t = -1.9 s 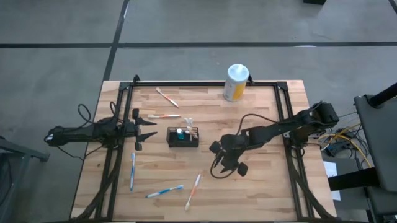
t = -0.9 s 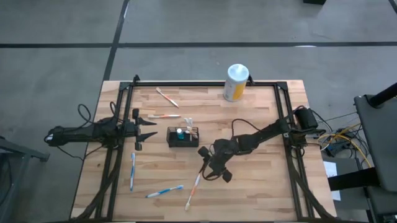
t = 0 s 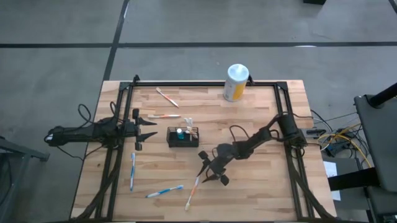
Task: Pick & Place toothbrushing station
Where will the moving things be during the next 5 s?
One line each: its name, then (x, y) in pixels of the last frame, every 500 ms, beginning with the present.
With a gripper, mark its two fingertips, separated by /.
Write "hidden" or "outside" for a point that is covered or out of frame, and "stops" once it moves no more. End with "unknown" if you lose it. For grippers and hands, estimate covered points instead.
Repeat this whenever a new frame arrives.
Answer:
orange and white toothbrush: (193, 192) (193, 192) (193, 192) (193, 190) (190, 189) (190, 181) (202, 162) (219, 150) (227, 149) stops
robot's right gripper: (202, 183)/(197, 177) (201, 183)/(196, 178) (201, 183)/(197, 179) (201, 181)/(199, 179) (200, 180)/(199, 180) (201, 178)/(200, 177) (213, 158)/(213, 157) (231, 149)/(231, 148) (239, 151)/(239, 151) (241, 152)/(241, 150) (239, 151)/(239, 146)

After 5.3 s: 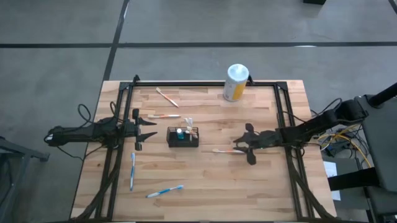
orange and white toothbrush: (230, 151) (230, 151) (230, 151) (230, 151) (230, 151) (230, 151) (230, 150) (225, 142) (218, 132) (208, 127) (197, 126)
robot's right gripper: (233, 148)/(233, 143) (221, 155)/(220, 150) (215, 155)/(214, 150) (213, 151)/(213, 146) (213, 153)/(213, 148) (212, 153)/(212, 149) (213, 152)/(213, 151) (211, 146)/(211, 146) (203, 127)/(203, 127) (202, 117)/(202, 117) (186, 114)/(186, 114)

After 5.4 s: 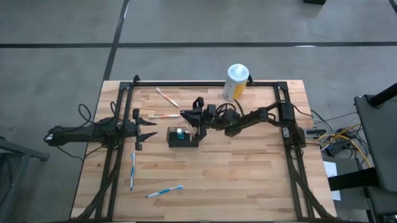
robot's right gripper: (181, 112)/(181, 112) (184, 112)/(184, 112) (185, 113)/(185, 113) (184, 114)/(184, 114) (183, 115)/(183, 115) (188, 116)/(188, 116) (192, 117)/(192, 117) (195, 119)/(195, 119) (196, 122)/(196, 122) (194, 121)/(194, 121) (192, 123)/(192, 123)

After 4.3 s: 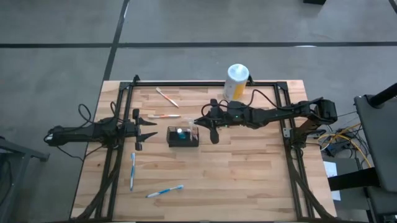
robot's right gripper: (195, 122)/(195, 122) (194, 121)/(194, 121) (192, 124)/(192, 123) (193, 125)/(193, 125) (193, 126)/(193, 121) (199, 114)/(200, 108) (231, 110)/(232, 104) (250, 115)/(251, 110) (252, 121)/(253, 116) stops

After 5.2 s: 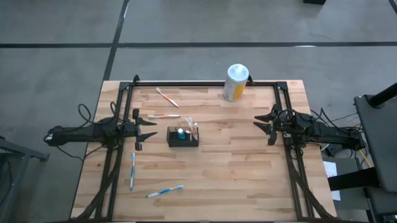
robot's left gripper: (157, 125)/(158, 133) (157, 125)/(158, 133) (157, 126)/(157, 134) (154, 122)/(154, 130) (154, 103)/(157, 109) (157, 89)/(163, 88) (157, 88)/(162, 85) (157, 94)/(162, 91) (158, 94)/(163, 90) (159, 93)/(161, 92) (161, 91)/(161, 91)

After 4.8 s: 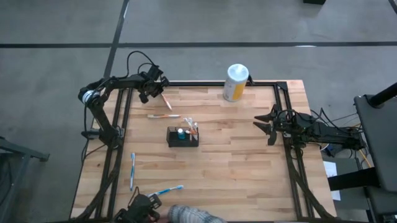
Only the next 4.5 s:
orange and white toothbrush: (165, 99) (167, 99) (167, 99) (167, 99) (167, 97) (168, 94) (169, 92) (169, 80) (177, 84) (174, 100)
robot's left gripper: (160, 92)/(160, 92) (161, 83)/(161, 83) (159, 87)/(163, 84) (158, 90)/(163, 87) (160, 91)/(162, 89) (161, 90)/(161, 90) (163, 80)/(163, 80) (165, 66)/(165, 66) (176, 74)/(176, 74) (172, 87)/(172, 87)

